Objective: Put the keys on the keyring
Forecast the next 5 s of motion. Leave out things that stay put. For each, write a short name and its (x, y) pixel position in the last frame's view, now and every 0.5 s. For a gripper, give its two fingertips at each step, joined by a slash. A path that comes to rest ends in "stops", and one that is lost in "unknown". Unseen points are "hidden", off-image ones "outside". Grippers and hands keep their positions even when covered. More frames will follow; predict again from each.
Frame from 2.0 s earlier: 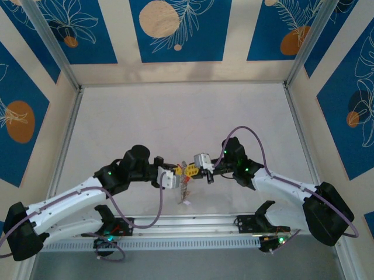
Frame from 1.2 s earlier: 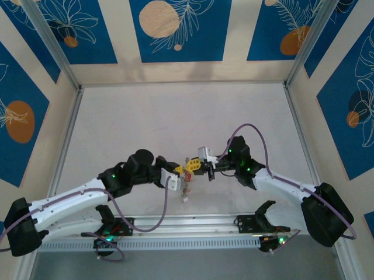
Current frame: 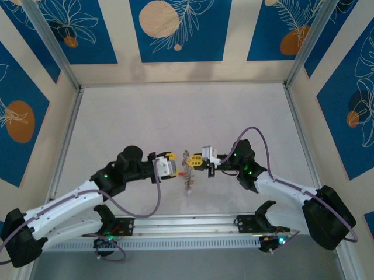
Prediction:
large metal keyring disc with tags: (188, 171) (185, 174) (185, 173) (186, 173) (185, 172) (178, 168) (176, 168) (176, 169) (177, 170) (178, 168) (179, 171)
key with red tag: (183, 174) (183, 173) (182, 173) (182, 173) (181, 172) (177, 170) (175, 169) (175, 170) (175, 171) (179, 169) (180, 170)
robot's left gripper: (176, 158)/(178, 168) (182, 161)/(182, 166) (182, 162)/(182, 164) (182, 163)/(183, 165) (182, 162)/(182, 162) (173, 158)/(173, 158) (173, 161)/(173, 161) (174, 161)/(174, 161) (173, 159)/(173, 163) (173, 159)/(174, 163) (169, 154)/(170, 163)
robot's right gripper: (187, 162)/(187, 161) (186, 163)/(186, 163) (185, 163)/(185, 163) (185, 164)/(185, 163) (185, 163)/(185, 161) (184, 166)/(185, 160) (179, 164)/(180, 160) (177, 162)/(177, 160) stops

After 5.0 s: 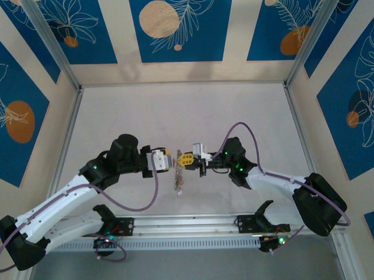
key with red tag: (180, 170) (177, 171) (174, 172) (171, 172) (170, 173) (176, 177) (176, 179) (175, 179) (173, 179) (175, 177) (177, 175)
robot's left gripper: (169, 154)/(170, 163) (174, 159)/(174, 164) (174, 162)/(174, 162) (170, 163)/(170, 163) (169, 164)/(169, 166) (170, 164)/(170, 167) (170, 160)/(171, 166) (171, 162)/(171, 166) stops
robot's right gripper: (178, 161)/(178, 161) (178, 162)/(178, 161) (177, 163)/(177, 162) (174, 165)/(174, 162) (172, 165)/(172, 165) (177, 165)/(177, 164) (177, 165)/(177, 165) (177, 166)/(177, 166) (177, 166)/(177, 165) (177, 165)/(177, 164) (179, 160)/(179, 160)

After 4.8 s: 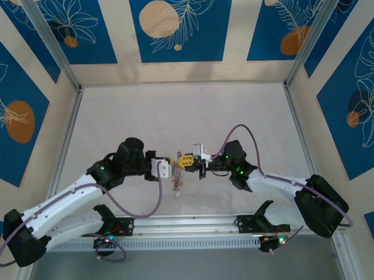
large metal keyring disc with tags: (178, 173) (178, 172) (178, 172) (178, 172) (177, 171) (174, 172) (174, 173) (179, 173) (177, 172) (169, 174) (170, 173)
robot's left gripper: (173, 164)/(173, 164) (174, 161)/(174, 166) (171, 154)/(173, 163) (175, 160)/(176, 163) (172, 160)/(172, 160) (171, 164)/(171, 164) (171, 162)/(171, 167) (176, 160)/(176, 163) (175, 161)/(175, 161) (170, 163)/(170, 163) (167, 159)/(167, 165)

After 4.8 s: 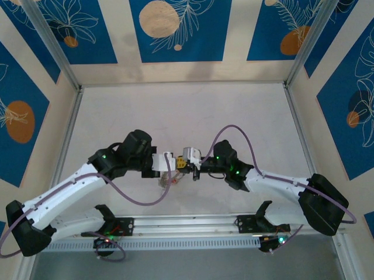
large metal keyring disc with tags: (168, 173) (173, 174) (176, 174) (175, 173) (176, 173) (177, 174) (177, 174) (172, 173) (168, 173) (168, 172) (175, 171)
key with red tag: (176, 179) (173, 179) (173, 175) (176, 172) (176, 171) (177, 170) (177, 170) (172, 171) (170, 172) (173, 174) (180, 177)
robot's left gripper: (169, 163)/(169, 163) (167, 159)/(167, 167) (168, 164)/(168, 164) (168, 168)/(168, 168) (168, 157)/(169, 166) (172, 156)/(173, 164) (174, 163)/(174, 163) (170, 163)/(170, 163) (166, 163)/(166, 163) (166, 159)/(167, 163) (171, 159)/(172, 163)

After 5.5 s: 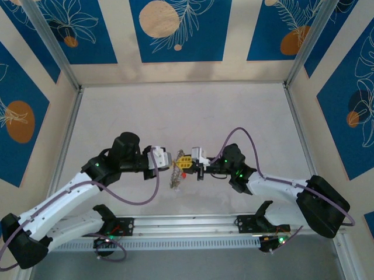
large metal keyring disc with tags: (177, 170) (172, 178) (170, 183) stops
key with red tag: (183, 174) (188, 182) (192, 188) (195, 190) hidden hidden (193, 190) stops
robot's left gripper: (172, 162)/(172, 162) (170, 162)/(170, 162) (166, 153)/(168, 159) (148, 148)/(160, 152) (144, 155)/(157, 155) (143, 162)/(155, 162) (141, 165)/(154, 164) (143, 165)/(155, 164) (147, 166)/(158, 166) (151, 164)/(161, 166) (151, 163)/(162, 164)
robot's right gripper: (177, 163)/(177, 162) (172, 163)/(172, 160) (178, 160)/(180, 154) (187, 177)/(187, 166) (195, 194)/(192, 186) (189, 190)/(188, 187) (186, 187)/(186, 186) (185, 185)/(185, 184) (186, 184)/(184, 178) (185, 182)/(186, 175) (186, 186)/(192, 186)

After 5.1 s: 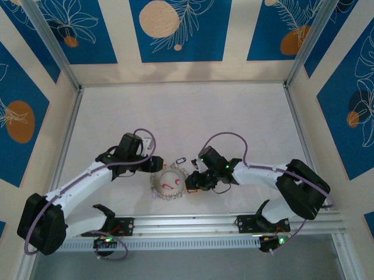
large metal keyring disc with tags: (169, 183) (170, 183) (169, 183) (169, 183) (169, 183) (170, 182) (173, 179) (177, 176) (186, 173) (199, 162) (211, 166)
key with red tag: (193, 190) (193, 190) hidden hidden hidden hidden hidden (191, 178) (186, 175) (201, 163) (216, 162)
robot's left gripper: (151, 163)/(162, 164) (150, 163)/(162, 164) (150, 164)/(161, 165) (149, 165)/(161, 166) (149, 166)/(160, 167) (148, 166)/(159, 167) (147, 164)/(159, 165) (154, 155)/(164, 157) (157, 147)/(167, 150) (166, 139)/(175, 150) (167, 142)/(176, 154)
robot's right gripper: (186, 187)/(191, 188) (187, 189)/(189, 189) (185, 188)/(187, 189) (183, 188)/(185, 189) (182, 189)/(184, 189) (181, 190)/(182, 190) (184, 187)/(184, 187) (190, 175)/(190, 174) (192, 161)/(192, 160) (188, 151)/(188, 150) (213, 136)/(218, 134)

